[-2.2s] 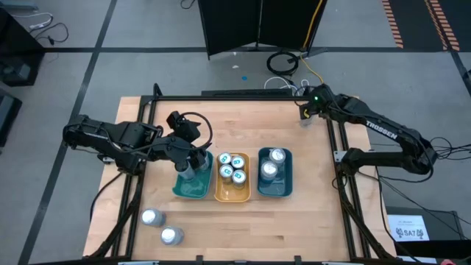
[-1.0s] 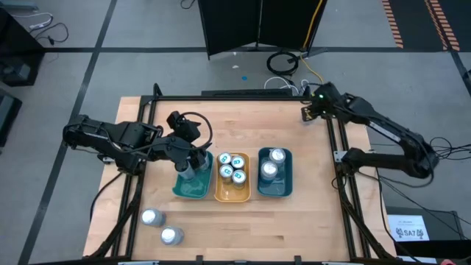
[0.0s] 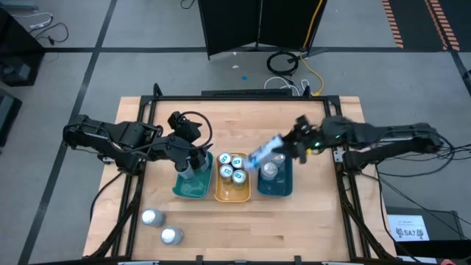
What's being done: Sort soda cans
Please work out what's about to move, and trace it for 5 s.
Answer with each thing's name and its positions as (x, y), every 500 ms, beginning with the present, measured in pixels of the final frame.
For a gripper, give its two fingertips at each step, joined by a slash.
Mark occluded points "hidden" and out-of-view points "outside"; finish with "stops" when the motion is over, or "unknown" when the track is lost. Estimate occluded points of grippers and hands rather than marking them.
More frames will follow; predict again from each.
robot's left gripper: (202, 124)/(213, 143) (204, 127)/(213, 146) (202, 128)/(212, 148) (203, 129)/(212, 148) (203, 129)/(212, 148) (203, 130)/(212, 149) (203, 136)/(212, 154) (202, 146)/(210, 164) stops
robot's right gripper: (272, 148)/(272, 142) (252, 179)/(258, 169) (247, 209)/(252, 195) (246, 216)/(251, 202) (246, 216)/(251, 201) (247, 216)/(253, 200) (246, 221)/(250, 202) (243, 227)/(248, 208) (243, 237)/(246, 217) (239, 239)/(242, 218) (239, 239)/(242, 218)

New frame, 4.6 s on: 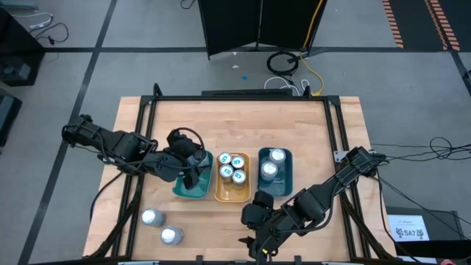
slim can with black top: hidden hidden hidden hidden (250, 213) (250, 213) (250, 213) (250, 213) (250, 213) (230, 197) (209, 182)
robot's left gripper: (202, 146)/(210, 165) (202, 145)/(210, 164) (202, 145)/(210, 164) (211, 154)/(216, 176) (228, 178)/(231, 201) (247, 198)/(248, 222) (252, 202)/(253, 223) (255, 201)/(257, 222) (256, 203)/(257, 218) (248, 197)/(253, 213) (210, 164)/(220, 176)
robot's right gripper: (239, 239)/(242, 218) (239, 239)/(242, 218) (239, 239)/(242, 218) (238, 238)/(241, 217) (257, 235)/(262, 214) (280, 232)/(287, 212) (287, 252)/(292, 232) (291, 257)/(296, 237) (292, 255)/(297, 235) (292, 253)/(297, 233) (292, 251)/(298, 231)

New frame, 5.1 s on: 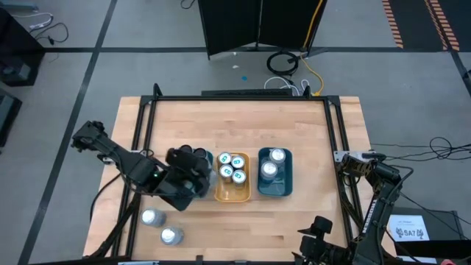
robot's left gripper: (202, 158)/(213, 168) (198, 160)/(211, 167) (192, 160)/(205, 166) (195, 164)/(209, 169) (195, 169)/(208, 174) (196, 167)/(210, 172) stops

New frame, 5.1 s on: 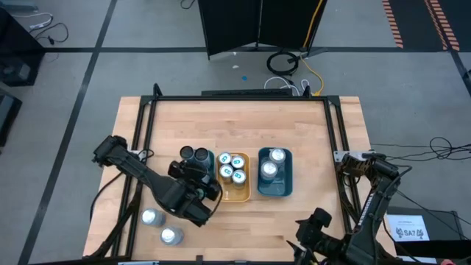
robot's left gripper: (197, 163)/(214, 173) (189, 163)/(195, 184) (176, 151)/(177, 174) (165, 149)/(167, 171) (165, 157)/(166, 179) stops
robot's right gripper: (287, 240)/(296, 222) (270, 221)/(280, 204) (216, 225)/(222, 205) (191, 237)/(192, 218) (176, 238)/(176, 219) (171, 238)/(171, 219) (170, 234)/(170, 216) (169, 235)/(170, 217) (195, 233)/(193, 214) (228, 219)/(229, 201) (252, 212)/(256, 197)

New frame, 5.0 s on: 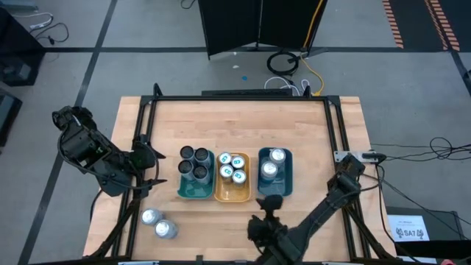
robot's right gripper: (252, 212)/(256, 197) (233, 224)/(244, 210) (210, 244)/(214, 225) (202, 246)/(205, 228) (200, 247)/(203, 229) (199, 244)/(203, 223) (178, 239)/(180, 218) (170, 234)/(171, 212) (169, 232)/(170, 211) (172, 236)/(172, 215) (188, 236)/(189, 212)

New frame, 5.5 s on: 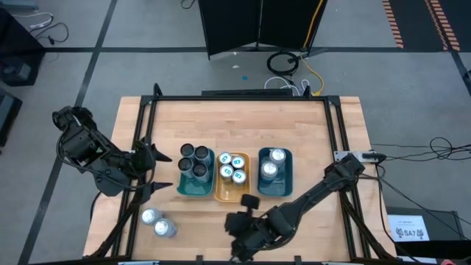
robot's left gripper: (173, 161)/(174, 184) (174, 155)/(176, 178) (193, 159)/(200, 179) (165, 194)/(173, 210) (156, 202)/(161, 220) (162, 211)/(161, 231) (170, 221)/(166, 241) (173, 221)/(171, 241) (187, 234)/(187, 255) (183, 218)/(187, 242) (178, 212)/(182, 235)
robot's right gripper: (229, 224)/(229, 222) (290, 209)/(290, 209) (296, 197)/(296, 197) (303, 191)/(303, 191) (299, 196)/(299, 196) (289, 196)/(289, 196) (279, 203)/(279, 203) stops

